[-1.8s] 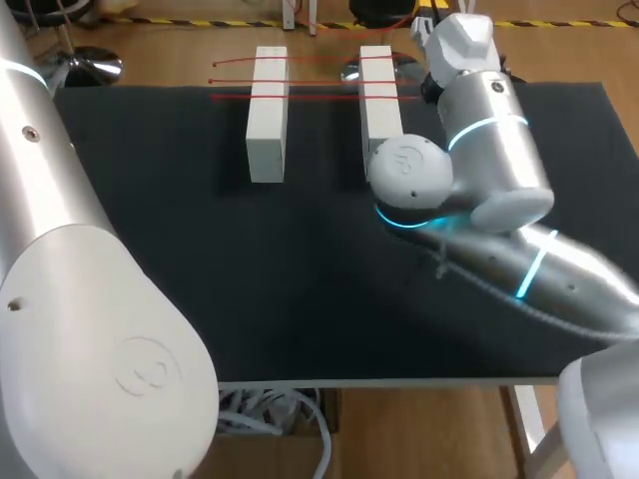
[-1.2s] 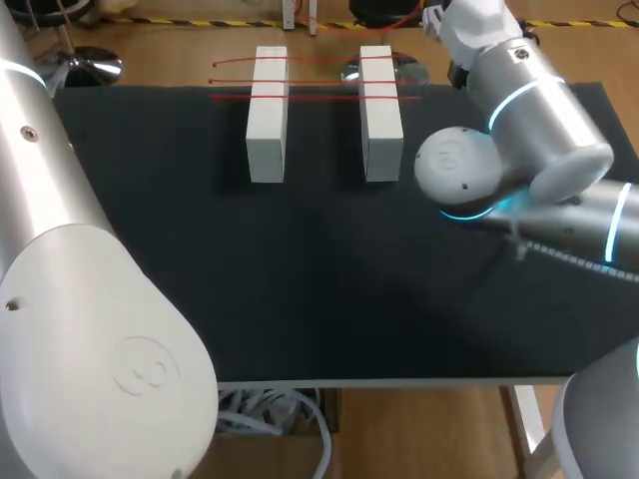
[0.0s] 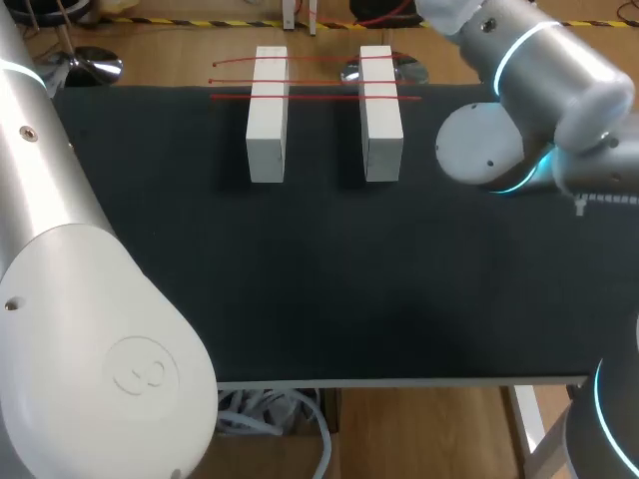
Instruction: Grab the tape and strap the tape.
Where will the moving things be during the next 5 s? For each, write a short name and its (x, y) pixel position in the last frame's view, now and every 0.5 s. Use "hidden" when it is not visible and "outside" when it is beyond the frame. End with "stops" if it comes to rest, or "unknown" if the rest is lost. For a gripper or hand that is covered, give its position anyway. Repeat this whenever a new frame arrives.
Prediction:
red tie strap: (350, 23) (348, 24) (337, 23) (330, 24) (333, 23) (332, 26) (327, 29) (320, 32) (311, 35) (302, 33) hidden

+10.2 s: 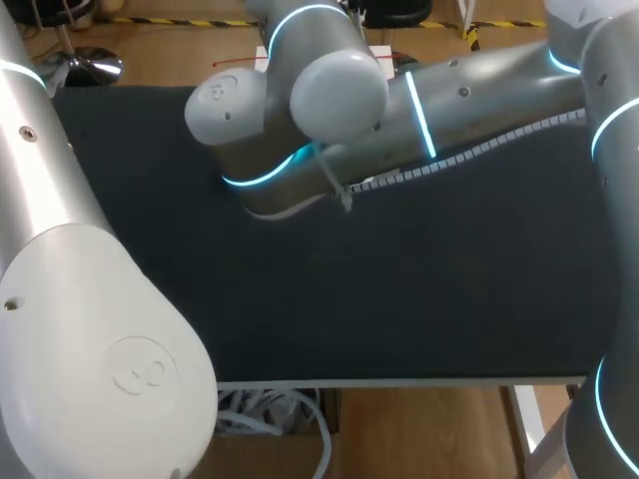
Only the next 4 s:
red tie strap: hidden hidden hidden hidden hidden hidden (266, 48) (273, 61) (273, 71)

